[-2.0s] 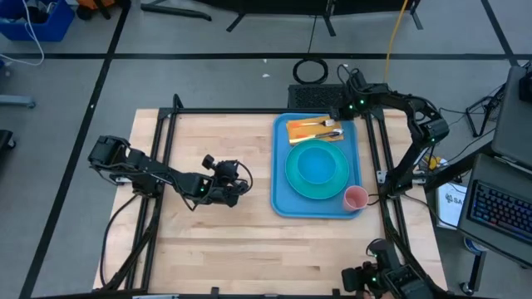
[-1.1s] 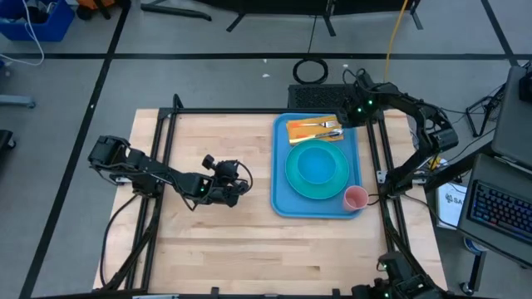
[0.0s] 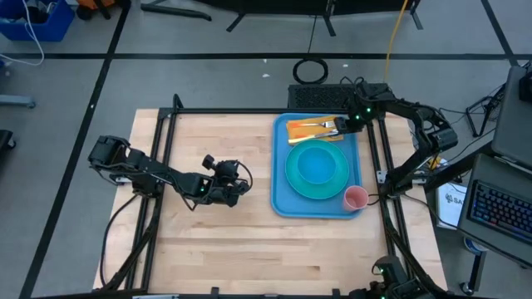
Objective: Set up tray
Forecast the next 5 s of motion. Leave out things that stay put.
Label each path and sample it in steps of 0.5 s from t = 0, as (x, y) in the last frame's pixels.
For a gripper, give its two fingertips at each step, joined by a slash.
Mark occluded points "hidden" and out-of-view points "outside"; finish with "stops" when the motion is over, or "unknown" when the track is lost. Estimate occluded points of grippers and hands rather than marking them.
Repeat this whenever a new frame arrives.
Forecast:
robot's right gripper: (339, 132)/(343, 132) (338, 131)/(342, 130) (337, 129)/(337, 129) (337, 127)/(337, 127) (337, 129)/(337, 129) (334, 129)/(339, 129) (333, 131)/(338, 131) (332, 132)/(336, 132) (333, 131)/(334, 131) (332, 127)/(332, 127) (336, 123)/(336, 123)

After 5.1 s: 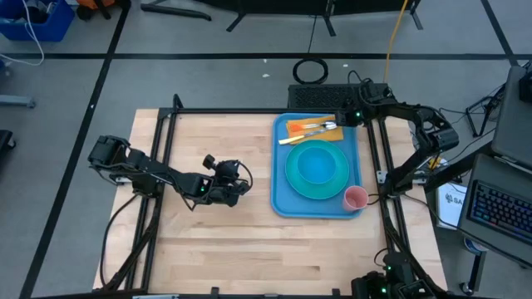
robot's left gripper: (239, 160)/(240, 161) (239, 160)/(240, 161) (239, 160)/(241, 162) (239, 160)/(241, 161) (239, 160)/(241, 161) (240, 161)/(241, 163) (251, 157)/(252, 159) (262, 152)/(262, 152) (267, 141)/(268, 144) (275, 143)/(276, 153) (275, 136)/(276, 144)
robot's right gripper: (336, 123)/(336, 123) (336, 125)/(338, 125) (333, 118)/(335, 117) (318, 120)/(319, 120) (299, 131)/(299, 130) (283, 134)/(283, 134) (290, 151)/(290, 151) (296, 159)/(296, 159) stops

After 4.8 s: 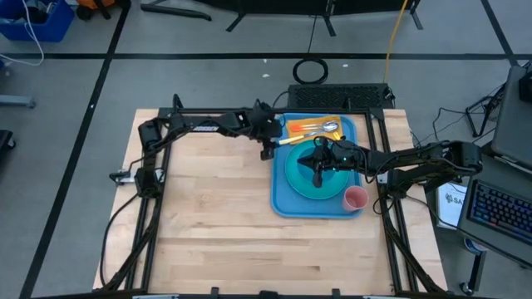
robot's left gripper: (279, 138)/(280, 147) (274, 137)/(274, 141) (276, 136)/(276, 138) (264, 138)/(264, 138) (268, 141)/(268, 141) (272, 144)/(272, 144) (271, 141)/(271, 141) (271, 143)/(271, 143) (274, 142)/(274, 142) (277, 142)/(277, 142) (283, 141)/(283, 141)

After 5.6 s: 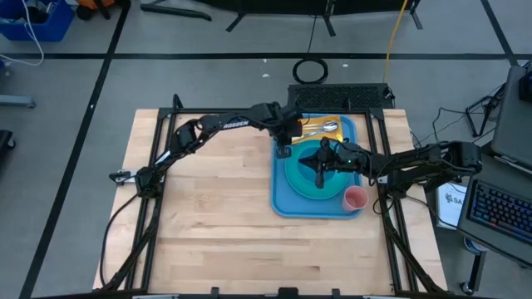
robot's left gripper: (289, 143)/(289, 144) (281, 138)/(282, 142) (280, 136)/(282, 146) (268, 141)/(268, 142) (272, 146)/(272, 146) (266, 110)/(266, 110) (260, 114)/(260, 114) (251, 130)/(252, 131) (244, 136)/(244, 137) stops
robot's right gripper: (298, 160)/(298, 160) (298, 161)/(298, 161) (298, 161)/(298, 161) (297, 161)/(297, 161) (293, 150)/(293, 149) (296, 139)/(297, 136) (296, 142)/(296, 139) (286, 133)/(287, 130) (288, 127)/(289, 124) (290, 128)/(291, 125) (292, 134)/(292, 131)

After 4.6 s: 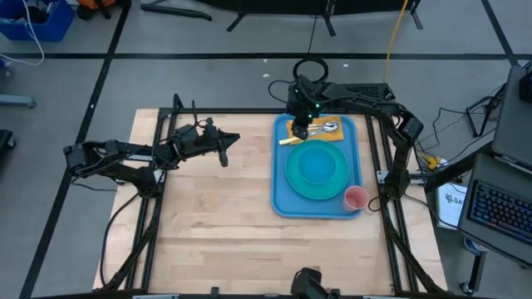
robot's right gripper: (291, 129)/(292, 126) (290, 136)/(291, 133) (280, 141)/(280, 138) (281, 142)/(281, 139) (273, 139)/(273, 136) (278, 142)/(278, 139) (286, 142)/(286, 139) (288, 141)/(289, 138) (284, 131)/(284, 128) (280, 139)/(280, 138) (283, 142)/(283, 142)

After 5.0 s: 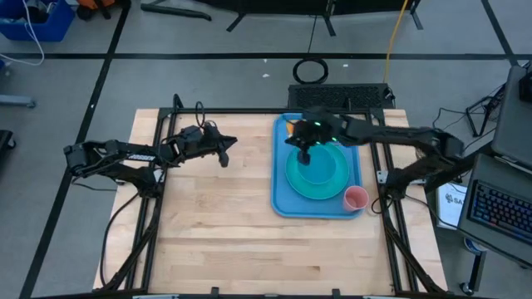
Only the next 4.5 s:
robot's left gripper: (237, 138)/(238, 140) (242, 151)/(242, 152) (224, 154)/(224, 156) (214, 160)/(214, 162) stops
robot's right gripper: (283, 142)/(283, 142) (310, 151)/(310, 151) (329, 157)/(329, 157) (332, 164)/(332, 164) stops

